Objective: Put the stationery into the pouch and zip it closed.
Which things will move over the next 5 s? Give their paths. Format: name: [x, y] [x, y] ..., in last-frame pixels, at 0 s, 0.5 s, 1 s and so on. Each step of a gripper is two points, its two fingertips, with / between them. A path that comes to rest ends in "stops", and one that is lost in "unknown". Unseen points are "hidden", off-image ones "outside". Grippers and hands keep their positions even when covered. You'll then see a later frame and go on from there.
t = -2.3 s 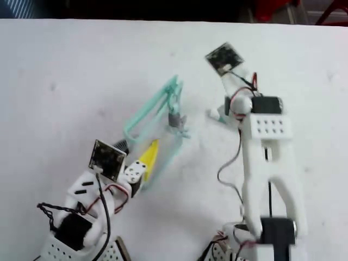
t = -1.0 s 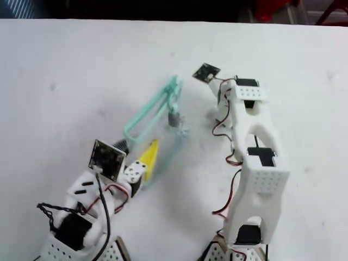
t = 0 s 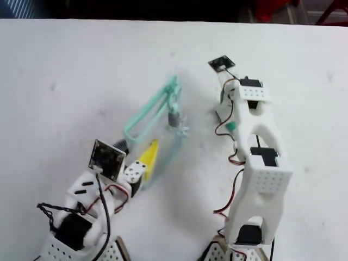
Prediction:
green glue stick with white cap: [222, 120] [224, 121] [225, 122] [225, 122] [225, 122] [225, 122] [229, 115] [226, 99] [216, 83] [217, 79] [193, 86]
right gripper: [220, 122]/[238, 113] [221, 124]/[235, 116] [222, 125]/[231, 119] [222, 125]/[231, 119] [222, 125]/[231, 119] [222, 125]/[231, 119] [225, 117]/[234, 111] [221, 99]/[231, 94] [210, 83]/[221, 77] [210, 77]/[223, 71] [182, 82]/[201, 76]

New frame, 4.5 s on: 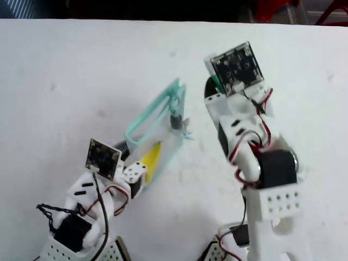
green glue stick with white cap: [217, 79] [193, 86] [169, 93] [143, 93] [139, 107] hidden hidden hidden hidden hidden hidden
right gripper: [210, 77]/[223, 71] [182, 82]/[201, 76] [154, 86]/[178, 80] [129, 91]/[149, 84] [126, 104]/[144, 96] [144, 106]/[165, 97] [167, 97]/[193, 88] [175, 105]/[206, 91] [165, 115]/[194, 99] [151, 117]/[173, 104] [136, 120]/[151, 110]

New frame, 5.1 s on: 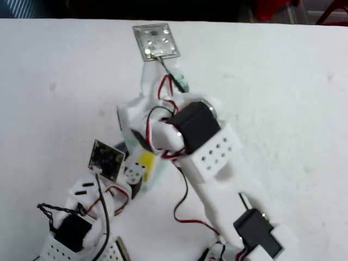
translucent teal zipper pouch: [154, 130] [162, 124] [169, 118] [177, 111] [184, 124] [192, 136] [195, 143] [198, 149] [201, 155] [197, 154] [196, 155]
left gripper: [147, 136]/[156, 140] [141, 134]/[149, 137] [135, 132]/[143, 135] [129, 130]/[137, 132] [135, 134]/[148, 147] [141, 139]/[160, 163] [148, 146]/[164, 167] [154, 154]/[166, 169] [160, 162]/[169, 171] [149, 161]/[159, 172] [143, 159]/[156, 171]
right gripper: [133, 121]/[147, 111] [145, 114]/[156, 105] [158, 107]/[166, 99] [170, 100]/[175, 92] [166, 121]/[170, 113] [163, 142]/[166, 133] [163, 153]/[165, 144] [164, 162]/[165, 153] [165, 172]/[166, 163] [159, 173]/[161, 163] [157, 176]/[159, 165]

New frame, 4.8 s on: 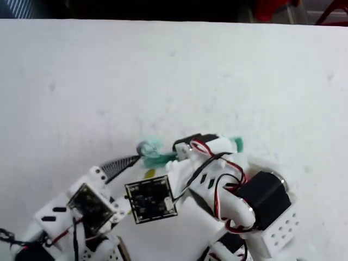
translucent teal zipper pouch: [196, 154] [196, 156] [196, 157] [197, 159] [193, 166] [194, 163] [190, 153] stops
left gripper: [141, 157]/[155, 169] [146, 162]/[158, 173] [152, 167]/[161, 176] [157, 172]/[164, 180] [151, 164]/[163, 178] [161, 166]/[167, 175] [162, 158]/[169, 166] [163, 159]/[170, 167] [164, 160]/[171, 167] [164, 160]/[171, 167] [160, 153]/[172, 170]
right gripper: [157, 175]/[159, 165] [158, 177]/[160, 166] [159, 178]/[161, 168] [160, 179]/[162, 170] [154, 182]/[154, 172] [157, 180]/[157, 169] [169, 164]/[169, 124] [156, 168]/[159, 135] [145, 167]/[149, 143] [139, 156]/[141, 149] [143, 132]/[147, 126]

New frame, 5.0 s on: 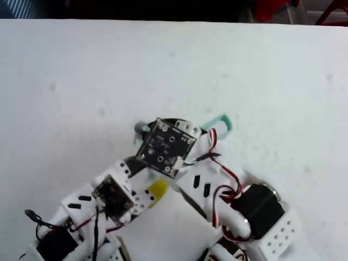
translucent teal zipper pouch: [190, 152] [190, 144] [182, 138] [170, 131] [173, 129] [187, 130] [195, 142] [188, 138] [142, 108] [148, 144] [147, 144]
left gripper: [160, 153]/[172, 170] [162, 148]/[171, 158] [157, 141]/[165, 147] [148, 135]/[156, 138] [150, 137]/[161, 142] [160, 144]/[174, 156] [175, 159]/[188, 173] [172, 151]/[181, 161] [128, 117]/[137, 123] [176, 152]/[174, 162] [175, 154]/[174, 163]
right gripper: [143, 132]/[147, 126] [143, 124]/[148, 118] [153, 111]/[158, 107] [168, 97]/[174, 94] [179, 98]/[186, 95] [186, 110]/[197, 105] [183, 123]/[195, 117] [178, 121]/[189, 115] [176, 107]/[188, 99] [178, 115]/[192, 111] [163, 134]/[175, 129]

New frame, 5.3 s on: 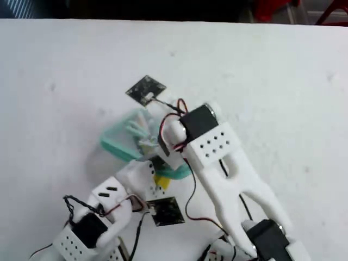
translucent teal zipper pouch: [146, 145] [148, 138] [164, 126] [162, 129] [155, 128] [154, 126] [155, 125] [156, 126] [157, 127] [159, 127] [160, 127]
left gripper: [175, 156]/[174, 164] [168, 148]/[170, 156] [154, 130]/[161, 136] [152, 133]/[163, 142] [145, 136]/[155, 140] [142, 136]/[152, 138] [142, 136]/[152, 137] [142, 136]/[152, 138] [141, 139]/[150, 141] stops
right gripper: [154, 146]/[165, 140] [153, 132]/[159, 127] [152, 99]/[160, 96] [147, 102]/[155, 98] [143, 102]/[150, 97] [147, 89]/[155, 84] [157, 73]/[165, 69] [168, 62]/[176, 60] [186, 50]/[194, 48] [195, 44]/[203, 43] [197, 45]/[205, 42]

